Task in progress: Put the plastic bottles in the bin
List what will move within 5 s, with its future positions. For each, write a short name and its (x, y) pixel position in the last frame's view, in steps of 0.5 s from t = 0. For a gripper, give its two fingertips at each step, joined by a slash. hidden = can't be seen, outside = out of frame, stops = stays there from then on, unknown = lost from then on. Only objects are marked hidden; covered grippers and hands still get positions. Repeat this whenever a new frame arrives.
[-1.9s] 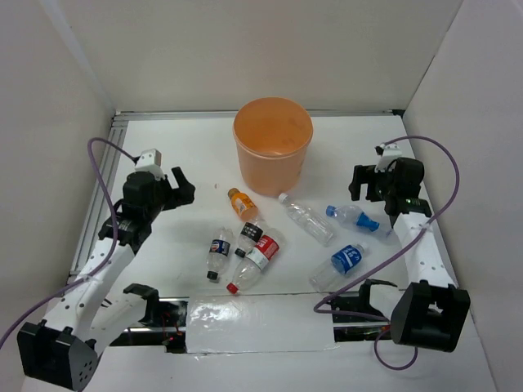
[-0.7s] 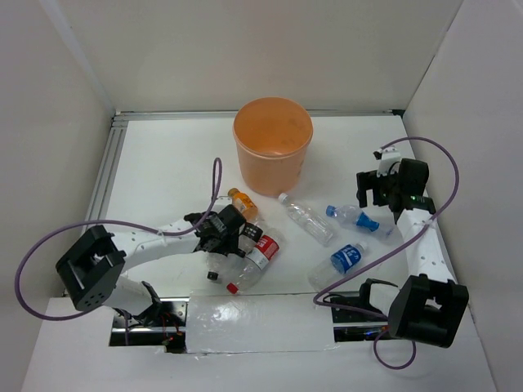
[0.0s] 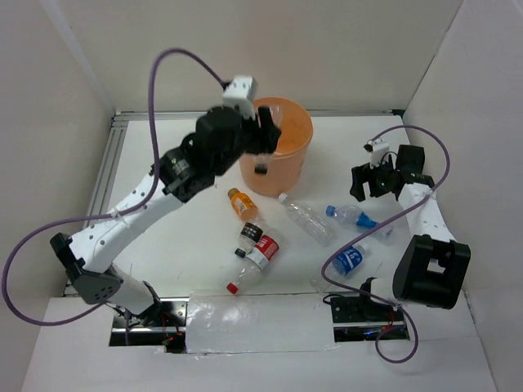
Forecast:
blue-capped bottle with blue label: (358, 220) (358, 220) (358, 219) (360, 206) (348, 137) (286, 124) (266, 137) (270, 150) (270, 152) hidden (267, 154)
small orange bottle: (243, 205) (243, 205) (243, 205) (243, 205) (243, 205) (242, 204) (240, 202) (238, 181) (274, 105) (277, 131) (279, 150)
robot's left gripper: (259, 128)/(280, 131) (258, 119)/(285, 121) (233, 125)/(263, 126) (215, 215)/(240, 208) (230, 212)/(254, 202) (231, 214)/(253, 205) (233, 216)/(250, 208) (226, 215)/(246, 212) (267, 124)/(289, 126) (263, 134)/(290, 136) (231, 172)/(258, 179)
robot's right gripper: (351, 192)/(372, 183) (351, 204)/(372, 191) (356, 224)/(373, 207) (357, 232)/(365, 223) (363, 148)/(369, 140) (277, 118)/(279, 106) (286, 129)/(293, 101) (335, 157)/(336, 155) (331, 214)/(342, 195) (318, 218)/(328, 197) (300, 225)/(312, 207)

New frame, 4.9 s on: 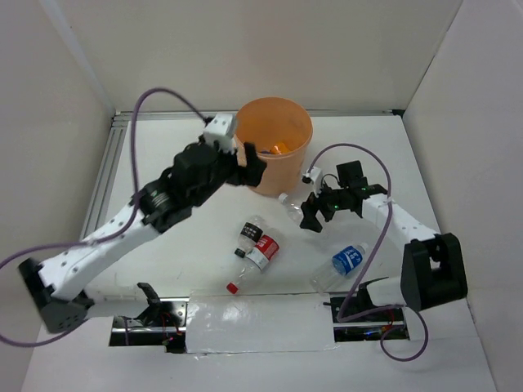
unlabelled clear bottle with white cap: (307, 219) (302, 182) (297, 146) (284, 112) (278, 124) (273, 134) hidden hidden (268, 138) stops
small clear bottle with black label: (249, 237) (249, 237) (249, 237) (249, 237) (251, 235) (265, 202) hidden hidden (252, 144) stops
white-capped bottle with blue label: (338, 267) (338, 267) (338, 267) (338, 267) (338, 267) (338, 267) (338, 268) (338, 268) (338, 267) (336, 255) (324, 161)
red-capped bottle with red label: (256, 261) (256, 261) (256, 261) (256, 261) (262, 264) (271, 270) stops
robot's left gripper: (237, 155)/(266, 161) (225, 241)/(250, 251) (234, 235)/(260, 243) (234, 228)/(259, 234) (241, 231)/(261, 236) (256, 212)/(268, 217) (279, 125)/(299, 129) (258, 116)/(287, 120) (240, 202)/(265, 215) (240, 247)/(263, 260) (250, 251)/(272, 266)
robot's right gripper: (300, 225)/(311, 205) (306, 218)/(310, 213) (320, 204)/(322, 189) (283, 121)/(287, 105) (270, 128)/(279, 100) (331, 174)/(333, 171) (333, 245)/(334, 220) (336, 272)/(327, 245) (341, 279)/(326, 257) (334, 273)/(324, 257) (320, 164)/(321, 140)

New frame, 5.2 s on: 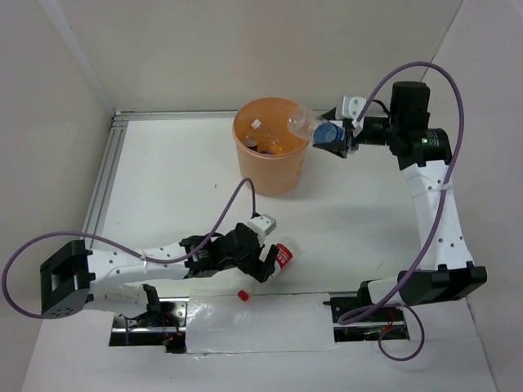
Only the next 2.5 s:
white-capped bottle with blue label: (320, 130) (259, 138) (264, 140) hidden (264, 145) (262, 146)
red-capped bottle with red label: (269, 269) (269, 269) (281, 255) (291, 140) (274, 113) (275, 141)
robot's left gripper: (252, 253)/(274, 269) (259, 259)/(279, 274) (276, 251)/(287, 260) (288, 136)/(304, 141) (267, 104)/(282, 105) (263, 111)/(290, 115)
robot's right gripper: (313, 144)/(316, 119) (256, 136)/(256, 105) (346, 128)/(363, 105) (351, 215)/(351, 214) (348, 217)/(350, 212) (342, 229)/(353, 207)

